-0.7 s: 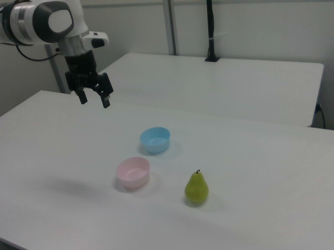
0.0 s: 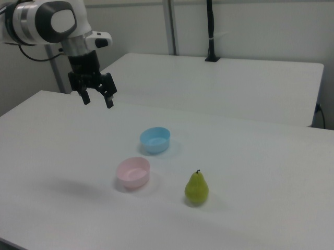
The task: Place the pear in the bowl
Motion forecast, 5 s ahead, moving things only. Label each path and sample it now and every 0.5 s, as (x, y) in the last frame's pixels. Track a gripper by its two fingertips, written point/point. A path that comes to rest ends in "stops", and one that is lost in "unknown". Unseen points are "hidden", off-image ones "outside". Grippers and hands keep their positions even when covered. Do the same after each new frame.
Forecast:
green pear: (197, 189) (197, 189) (197, 189) (197, 189) (197, 188) (198, 187) (196, 180) (168, 156) (148, 154) (134, 160) (136, 163)
gripper: (110, 107)/(89, 104) (142, 111)/(118, 108) (179, 129)/(152, 125) (202, 160)/(175, 155) (210, 183)/(183, 179) (209, 190)/(189, 187) (209, 185)/(189, 182) (182, 158)/(164, 155) (146, 152)/(131, 149) (142, 163)/(126, 160) (142, 169)/(127, 166)

